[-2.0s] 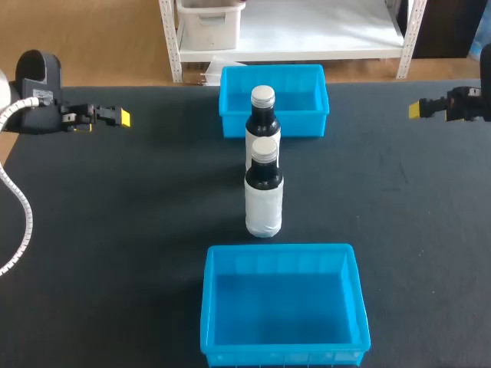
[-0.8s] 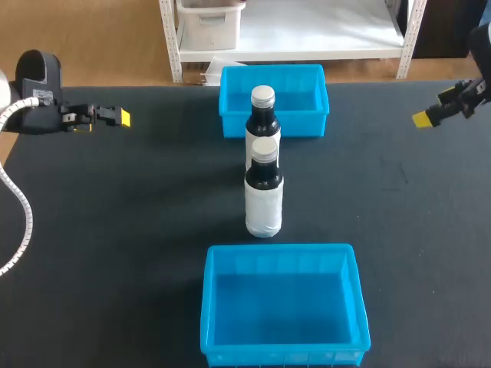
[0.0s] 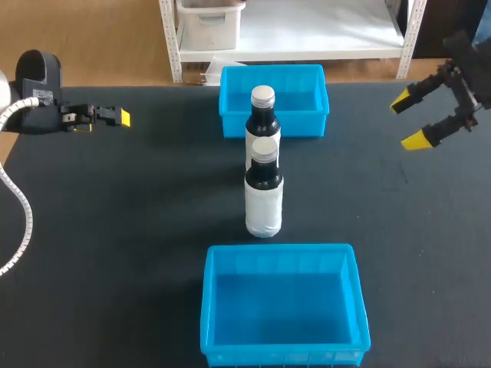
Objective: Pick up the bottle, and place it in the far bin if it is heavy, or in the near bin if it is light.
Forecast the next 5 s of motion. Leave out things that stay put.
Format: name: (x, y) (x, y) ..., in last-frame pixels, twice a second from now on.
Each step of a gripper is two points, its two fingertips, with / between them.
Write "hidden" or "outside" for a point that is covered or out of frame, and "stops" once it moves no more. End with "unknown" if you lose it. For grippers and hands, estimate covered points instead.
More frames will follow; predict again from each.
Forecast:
dark bottle with white label: (264, 189) (264, 189) (264, 189) (264, 189) (264, 189) (264, 189) (264, 189) (264, 189) (264, 190) (271, 178) (280, 159)
robot's right gripper: (404, 143)/(395, 110) (358, 157)/(351, 124) (313, 182)/(309, 146) (291, 183)/(289, 148) (271, 185)/(270, 151) (260, 186)/(259, 152) (259, 185)/(258, 153) (257, 182)/(256, 157) (256, 176)/(255, 160) (261, 167)/(260, 151) (272, 143)/(271, 125)

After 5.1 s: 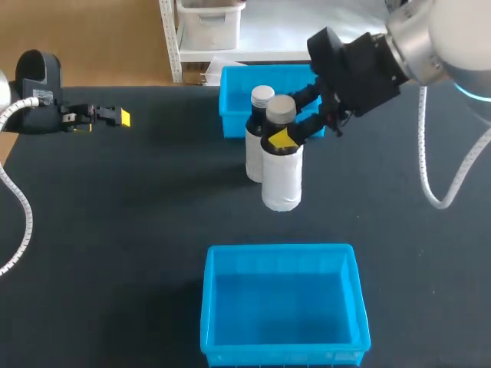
dark bottle with white label: (282, 155) (316, 141) (352, 129) (389, 127) (401, 137) (375, 169) (323, 200) (276, 224) (253, 242) (245, 252) (243, 257)
robot's right gripper: (273, 141)/(271, 123) (294, 130)/(294, 111) (345, 111)/(346, 93) (386, 109)/(388, 92) (399, 119)/(400, 101) (377, 153)/(372, 131) (322, 187)/(314, 164) (269, 213)/(259, 191) (247, 237)/(235, 215) (237, 244)/(225, 224) (238, 249)/(225, 230)

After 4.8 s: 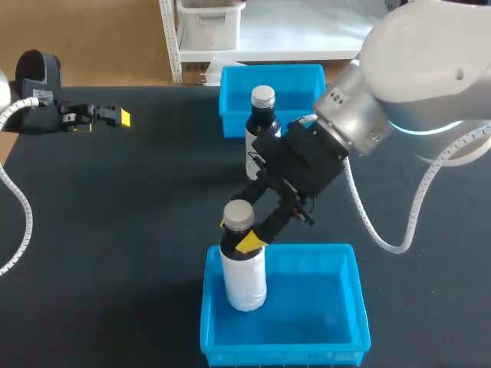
dark bottle with white label: (262, 136) (262, 136) (262, 136) (262, 136) (262, 136) (262, 136) (262, 136) (263, 136) (264, 133) (266, 130) (289, 120)
robot's right gripper: (237, 248)/(225, 228) (239, 249)/(225, 230) (261, 250)/(234, 212) (314, 195)/(298, 160) (321, 144)/(315, 113) (289, 128)/(292, 102) (273, 127)/(274, 101) (260, 128)/(261, 102) (257, 125)/(257, 109) (256, 119)/(256, 106) (275, 98)/(275, 84)

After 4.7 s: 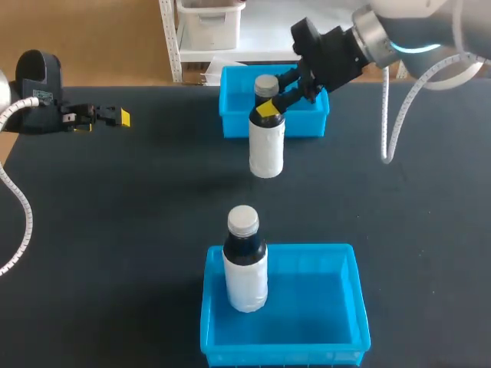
dark bottle with white label: (266, 129) (305, 115) (336, 107) (357, 110) (374, 106) (372, 83) (348, 56) (311, 48) (273, 49) (255, 62) (251, 68)
robot's right gripper: (260, 111)/(260, 99) (292, 92)/(292, 77) (338, 91)/(338, 76) (363, 92)/(362, 78) (369, 93)/(367, 78) (374, 67)/(374, 53) (346, 39)/(345, 25) (308, 28)/(307, 15) (266, 33)/(267, 20) (247, 45)/(249, 32) (242, 52)/(246, 40)

